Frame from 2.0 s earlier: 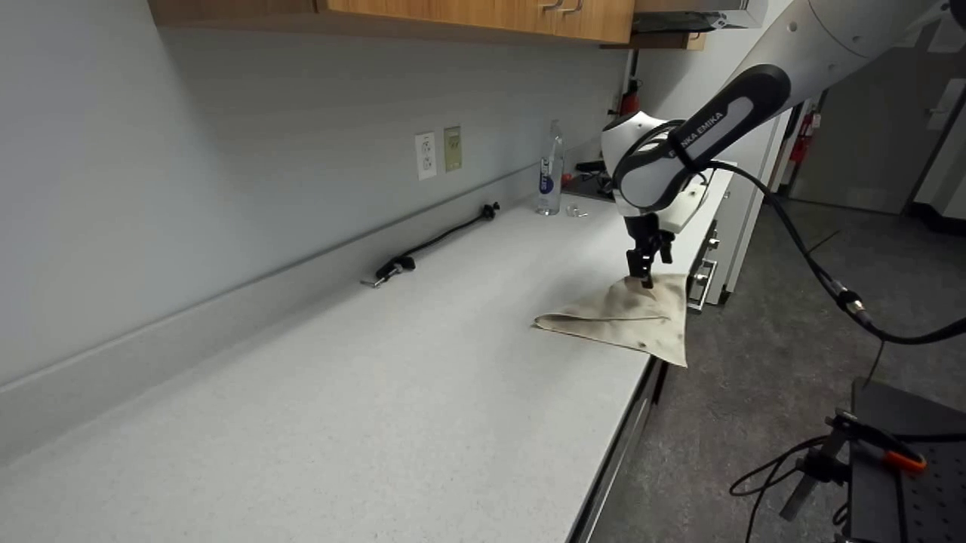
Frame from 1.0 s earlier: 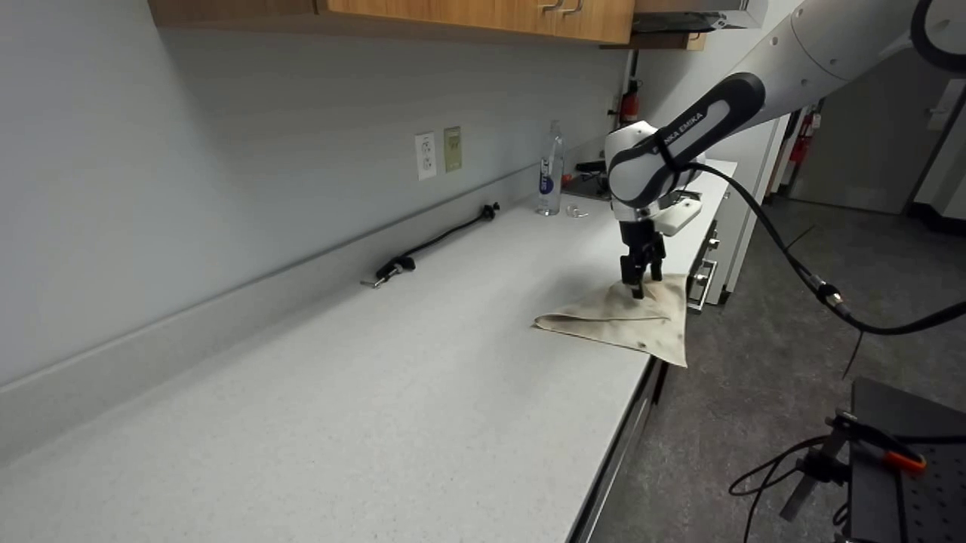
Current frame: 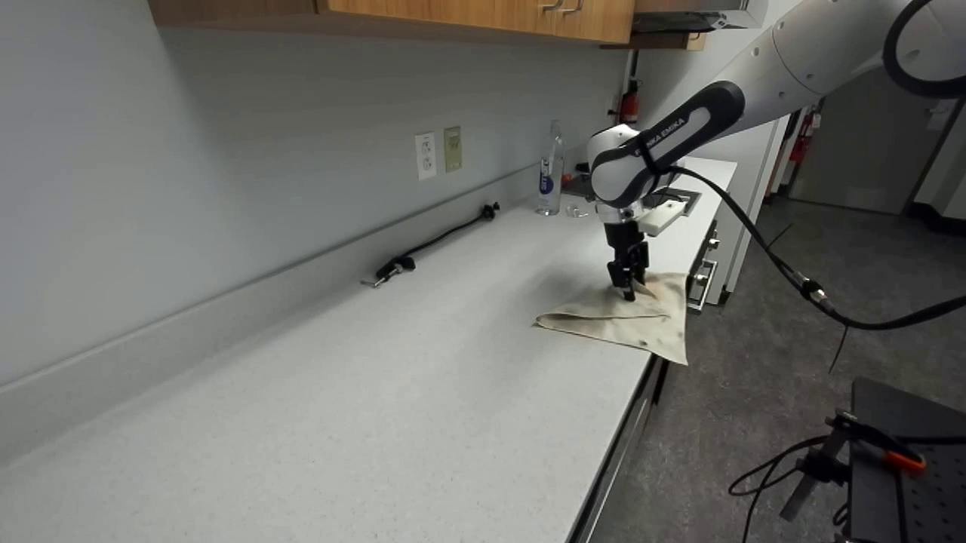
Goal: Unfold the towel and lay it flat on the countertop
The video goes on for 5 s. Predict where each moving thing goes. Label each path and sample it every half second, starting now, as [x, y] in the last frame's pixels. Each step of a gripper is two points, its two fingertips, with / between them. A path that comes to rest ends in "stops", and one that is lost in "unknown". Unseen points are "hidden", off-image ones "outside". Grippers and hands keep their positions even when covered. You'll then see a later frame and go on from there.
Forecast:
gripper: [642, 288]/[632, 299] [637, 291]/[637, 292] [647, 286]/[638, 295] [645, 288]/[640, 293] [646, 291]/[645, 291] [648, 274]/[648, 274] [626, 269]/[626, 270] [613, 264]/[604, 269] [617, 256]/[588, 268] [634, 262]/[603, 280] [646, 263]/[618, 284]

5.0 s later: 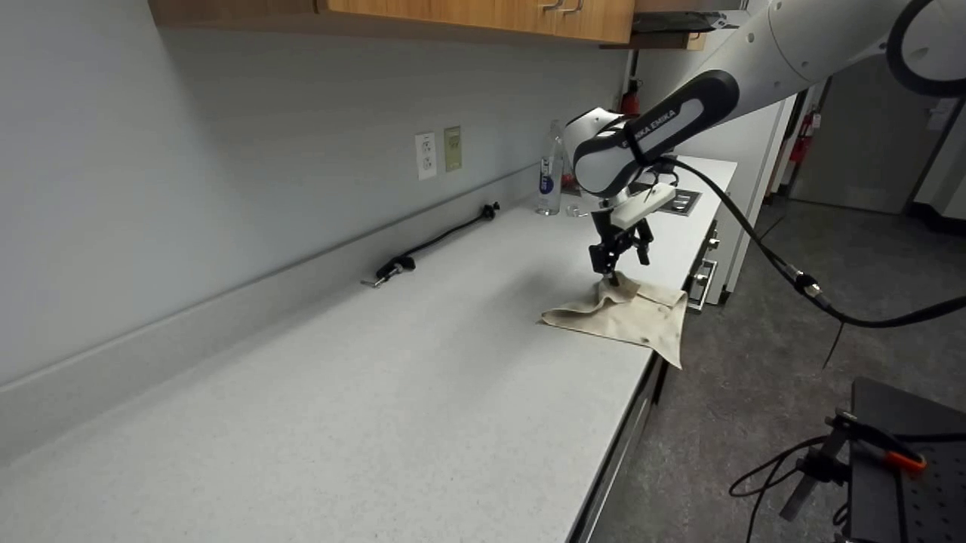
beige stained towel: [626, 314] [626, 314] [626, 314] [626, 313] [622, 309] [613, 298] stops
gripper: [646, 263]/[618, 284] [650, 283]/[634, 298] [651, 292]/[648, 294] [645, 286]/[645, 286] [616, 267]/[616, 267] [586, 234]/[586, 234] [589, 226]/[583, 228] [611, 229]/[586, 240] [632, 244]/[599, 263] [654, 261]/[623, 283] [661, 261]/[630, 284]

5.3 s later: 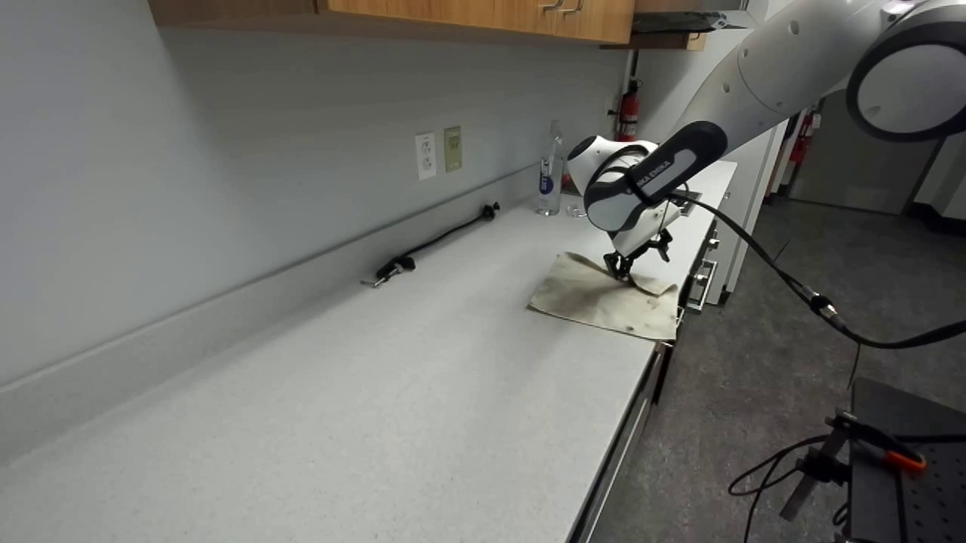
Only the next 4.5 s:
gripper: [666, 259]/[635, 282] [677, 253]/[647, 277] [682, 248]/[652, 272] [682, 244]/[651, 268] [673, 237]/[642, 261] [683, 225]/[653, 252] [676, 212]/[650, 243] [665, 214]/[638, 244] [665, 235]/[640, 263] [667, 238]/[642, 267]

